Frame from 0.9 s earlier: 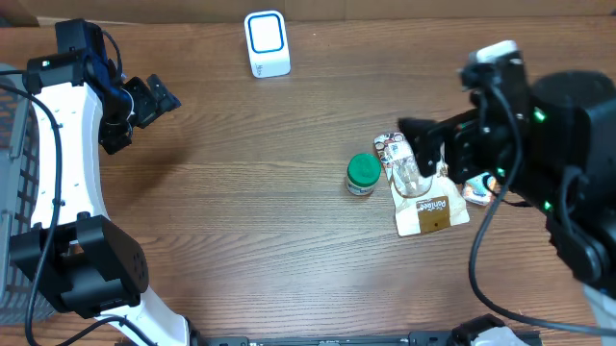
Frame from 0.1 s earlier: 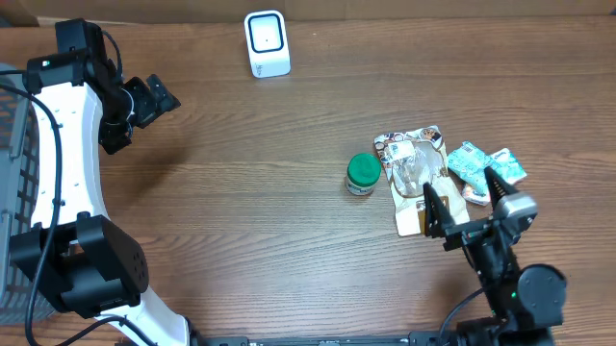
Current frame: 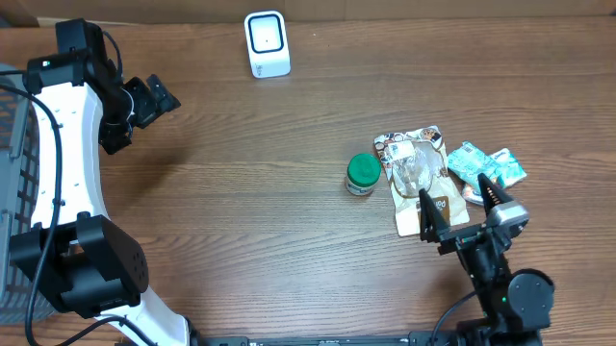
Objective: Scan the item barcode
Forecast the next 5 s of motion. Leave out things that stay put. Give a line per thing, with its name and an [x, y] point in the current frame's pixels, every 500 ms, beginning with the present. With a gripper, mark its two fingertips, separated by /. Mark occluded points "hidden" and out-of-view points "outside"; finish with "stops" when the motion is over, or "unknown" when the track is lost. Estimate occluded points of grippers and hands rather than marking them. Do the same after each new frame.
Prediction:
robot's left gripper: [131, 137]/[170, 106] [132, 137]/[171, 107] [131, 137]/[171, 107] [131, 137]/[170, 107] [150, 118]/[197, 91] [158, 140]/[211, 128] [168, 166]/[225, 177] [186, 190]/[239, 208] [190, 196]/[241, 214] stops
robot's right gripper: [422, 198]/[473, 180] [414, 208]/[461, 192] stops

